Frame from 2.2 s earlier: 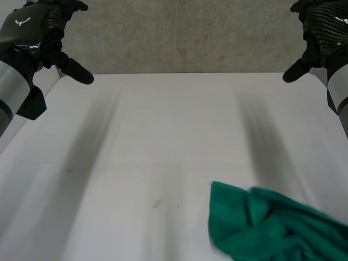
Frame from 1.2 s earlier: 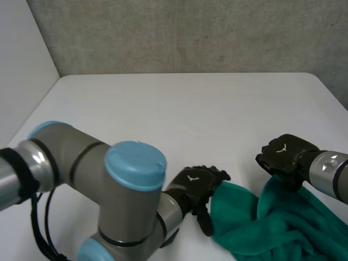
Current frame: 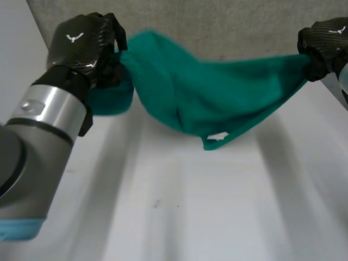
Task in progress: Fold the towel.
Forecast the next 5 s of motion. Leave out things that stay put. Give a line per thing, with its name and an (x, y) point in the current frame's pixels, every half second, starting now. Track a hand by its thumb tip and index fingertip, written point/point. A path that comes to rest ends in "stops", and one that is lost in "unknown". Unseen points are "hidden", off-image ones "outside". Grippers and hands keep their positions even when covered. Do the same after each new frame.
green towel: (197, 90) (182, 137) (171, 174) (166, 172) (165, 142) (171, 68) (185, 145) (185, 145) (188, 150) (191, 154) (195, 159)
left robot hand: (121, 77)/(124, 52) (111, 87)/(113, 69) (107, 110)/(107, 96) (105, 117)/(105, 104) (98, 98)/(99, 84) (85, 37)/(88, 22) (105, 143)/(109, 129) (104, 142)/(108, 128) (91, 154)/(96, 138) (78, 166)/(85, 148) (64, 178)/(73, 158)
right robot hand: (310, 77)/(302, 55) (294, 93)/(284, 61) (270, 116)/(260, 71) (253, 150)/(243, 123) (247, 134)/(238, 116) (258, 41)/(250, 24) (251, 173)/(237, 147) (245, 194)/(231, 152) (261, 192)/(245, 158) (277, 189)/(258, 165) (293, 187)/(272, 171)

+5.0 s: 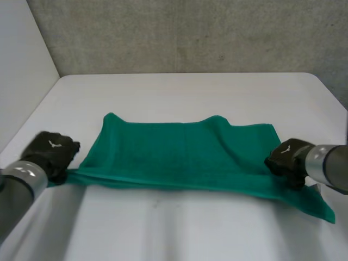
green towel: (195, 159) (190, 30) (184, 125) (185, 128) (183, 129) (185, 135) (191, 142) (195, 146) stops
left robot hand: (64, 178)/(73, 158) outside (83, 134)/(84, 117) (76, 138)/(78, 122) (74, 140)/(77, 124) (68, 160)/(72, 143) (78, 157)/(86, 136) (97, 139)/(108, 112) (105, 124)/(118, 91) (101, 123)/(114, 86) (99, 130)/(113, 93)
right robot hand: (293, 187)/(272, 171) outside (264, 144)/(254, 130) (274, 181)/(266, 146) (277, 165)/(272, 142) (290, 156)/(282, 140) (297, 158)/(286, 135) (295, 157)/(285, 127) (291, 146)/(284, 122) (284, 136)/(280, 115) (283, 146)/(277, 114)

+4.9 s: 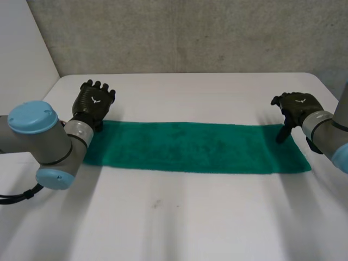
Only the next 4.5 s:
green towel: (195, 148) (195, 148) (205, 147) (215, 150) (203, 151) (192, 153) (188, 157) (183, 159) (167, 167) (167, 170)
left robot hand: (99, 129)/(113, 92) (97, 135)/(110, 97) (96, 137)/(109, 99) (95, 144)/(109, 104) (90, 143)/(102, 101) (96, 141)/(106, 97) (144, 135)/(154, 88) (130, 145)/(139, 97) (132, 165)/(136, 117) (148, 197)/(146, 152)
right robot hand: (279, 141)/(272, 103) (298, 167)/(294, 155) (320, 162)/(313, 147) (330, 172)/(321, 151) (232, 165)/(220, 147) (167, 161)/(153, 143) (235, 175)/(222, 137) (226, 158)/(208, 130) (189, 176)/(169, 141) (192, 183)/(179, 146)

